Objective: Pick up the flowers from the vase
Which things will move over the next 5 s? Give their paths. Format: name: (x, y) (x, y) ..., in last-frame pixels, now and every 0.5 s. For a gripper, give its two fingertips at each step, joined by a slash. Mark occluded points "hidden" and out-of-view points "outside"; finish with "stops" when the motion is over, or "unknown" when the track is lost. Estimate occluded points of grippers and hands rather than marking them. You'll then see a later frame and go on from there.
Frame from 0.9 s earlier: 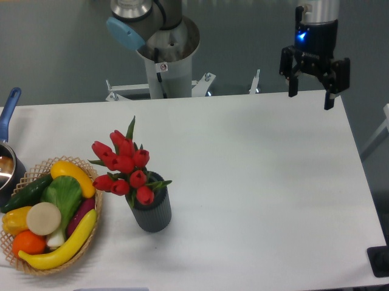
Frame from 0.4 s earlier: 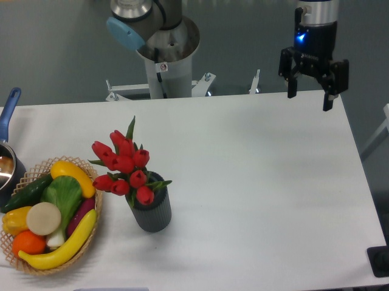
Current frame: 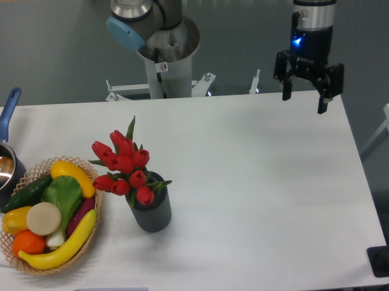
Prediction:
gripper: (320, 112)/(287, 100) (302, 122)/(266, 110) (274, 136)/(239, 122) (239, 155)/(207, 137) (203, 173)/(175, 150) (174, 183)/(149, 156) (154, 192)/(132, 164) (149, 194)/(128, 165) (143, 194)/(127, 171) (138, 191)/(128, 177) (141, 189)/(129, 174)

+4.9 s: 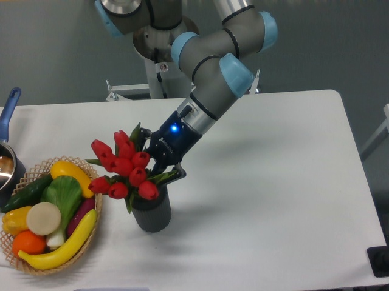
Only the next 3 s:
red tulip bouquet: (128, 172) (136, 162) (154, 142) (175, 126) (209, 119) (260, 123) (288, 125)
gripper: (139, 190)/(128, 176) (144, 182)/(130, 167) (157, 165)/(140, 150) (172, 151)/(154, 134) (195, 151)/(175, 133) (258, 155)/(236, 140) (287, 158)/(265, 146)

